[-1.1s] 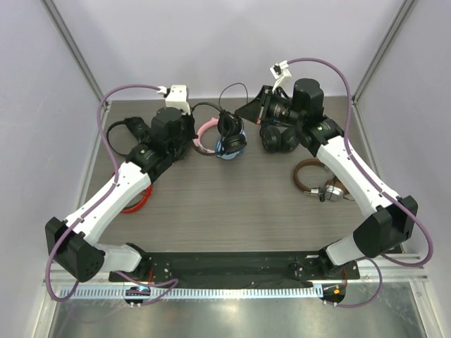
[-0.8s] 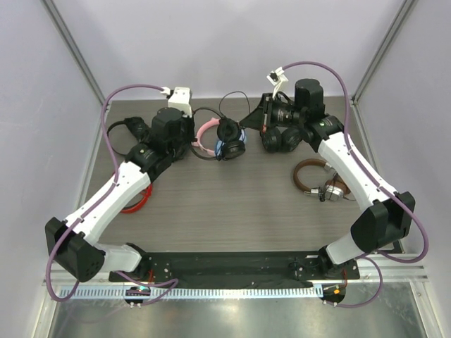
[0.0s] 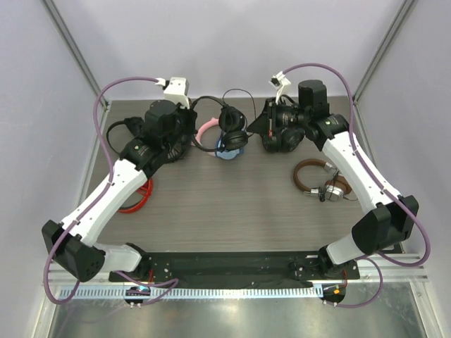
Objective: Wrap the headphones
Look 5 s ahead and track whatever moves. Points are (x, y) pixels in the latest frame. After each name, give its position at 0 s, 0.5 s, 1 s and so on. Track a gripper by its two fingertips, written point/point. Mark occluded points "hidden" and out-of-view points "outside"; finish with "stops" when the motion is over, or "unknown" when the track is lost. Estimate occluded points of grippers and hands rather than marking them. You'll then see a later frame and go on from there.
black wired headphones: (219, 124) (211, 109) (208, 106) (208, 107) (209, 111) (210, 118) (211, 124) (212, 127) (213, 131) (214, 133) (214, 135)
robot's left gripper: (195, 113)/(196, 113) (184, 101)/(185, 101) (180, 104)/(181, 104) (179, 105)/(180, 105) (180, 107)/(181, 107) (181, 114)/(182, 114) (183, 133)/(184, 133) (183, 136)/(184, 135) (187, 131)/(188, 131) stops
robot's right gripper: (248, 129)/(248, 129) (235, 173)/(235, 173) (225, 168)/(225, 168) (209, 149)/(209, 149) (202, 133)/(203, 133) (204, 124)/(204, 124) (210, 136)/(210, 136) (205, 138)/(210, 140) (203, 138)/(211, 142) (201, 137)/(218, 144) (202, 138)/(219, 145)

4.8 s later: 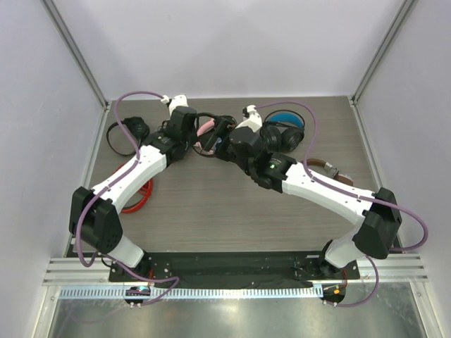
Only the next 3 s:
black wired headphones: (214, 134) (214, 136) (205, 155) (196, 172) (192, 181) (190, 184) (190, 184)
robot's left gripper: (190, 134)/(191, 134) (189, 135)/(190, 135) (180, 154)/(180, 154) (171, 175)/(171, 175) (163, 182)/(172, 178) (153, 158)/(171, 152) (144, 157)/(168, 152)
robot's right gripper: (200, 138)/(217, 145) (213, 131)/(230, 137) (234, 138)/(255, 143) (242, 139)/(264, 144) (252, 144)/(274, 149) (266, 145)/(290, 150) (284, 159)/(311, 164)

